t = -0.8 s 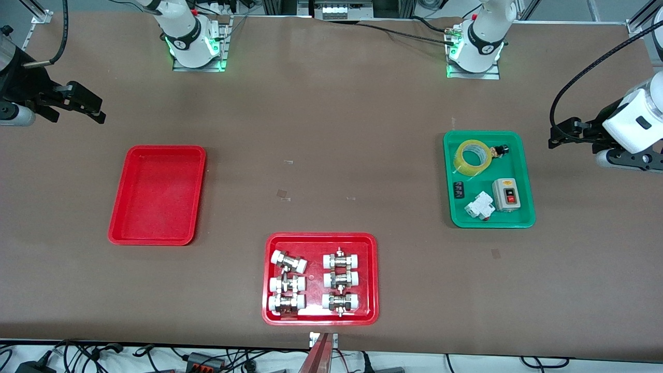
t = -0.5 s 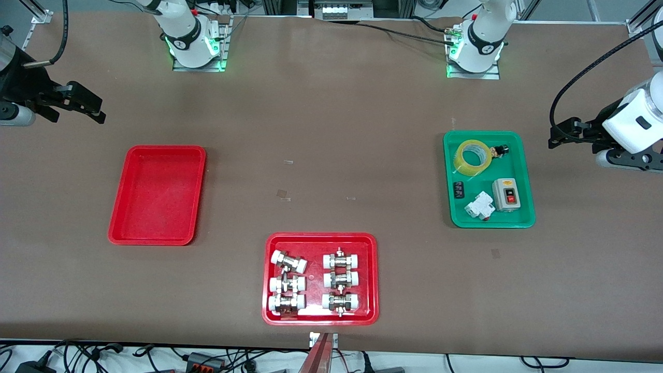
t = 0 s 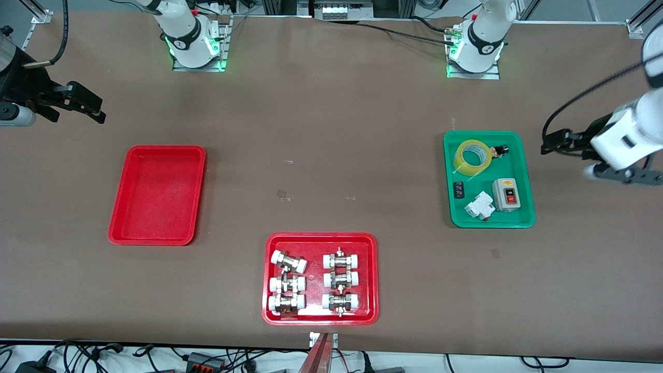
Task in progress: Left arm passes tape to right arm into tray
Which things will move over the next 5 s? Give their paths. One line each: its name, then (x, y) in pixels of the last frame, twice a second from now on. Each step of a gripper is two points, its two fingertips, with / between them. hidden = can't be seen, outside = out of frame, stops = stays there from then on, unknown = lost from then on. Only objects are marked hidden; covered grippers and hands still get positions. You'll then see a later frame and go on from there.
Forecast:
yellow tape roll: (472, 157) (472, 157) (472, 157) (472, 157) (472, 157) (477, 155) (453, 156) (396, 169) (330, 188) (273, 207) (268, 213)
robot's left gripper: (541, 151)/(579, 156) (505, 167)/(534, 171) (478, 160)/(503, 165) (475, 158)/(498, 160) (483, 159)/(489, 159) (489, 154)/(495, 155) (479, 157)/(486, 159) (403, 159)/(410, 160) (318, 186)/(324, 185) (281, 195)/(286, 192) (275, 203)/(279, 198)
robot's right gripper: (59, 118)/(102, 120) (59, 118)/(102, 120) (59, 118)/(102, 120) (59, 118)/(102, 120) (59, 118)/(102, 120) (59, 118)/(102, 120) (58, 118)/(101, 120) (59, 119)/(101, 121) (87, 128)/(125, 128) (151, 151)/(176, 143) (204, 190)/(223, 179)

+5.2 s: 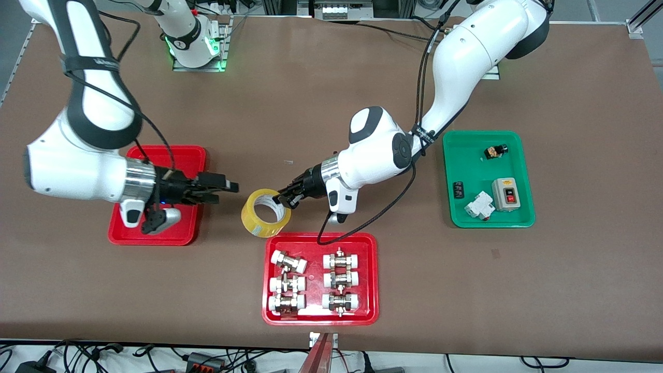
yellow tape roll: (266, 213) (266, 213) (266, 213) (266, 214) (243, 213) (186, 198) (167, 187) (163, 192) stops
robot's left gripper: (273, 200)/(276, 196) (272, 201)/(276, 196) (273, 202)/(277, 197) (274, 212)/(284, 199) (361, 237)/(380, 214) (448, 205)/(471, 181) (512, 174)/(551, 164) (506, 168)/(547, 160) (513, 166)/(553, 158) (516, 167)/(556, 161) (539, 174)/(579, 169)
robot's right gripper: (219, 200)/(238, 189) (236, 213)/(255, 203) (244, 214)/(256, 208) (244, 215)/(255, 209) (230, 215)/(241, 210) (162, 201)/(171, 194) (146, 187)/(153, 180) (141, 194)/(154, 182) (124, 204)/(145, 188) (101, 174)/(133, 165) (79, 129)/(119, 125)

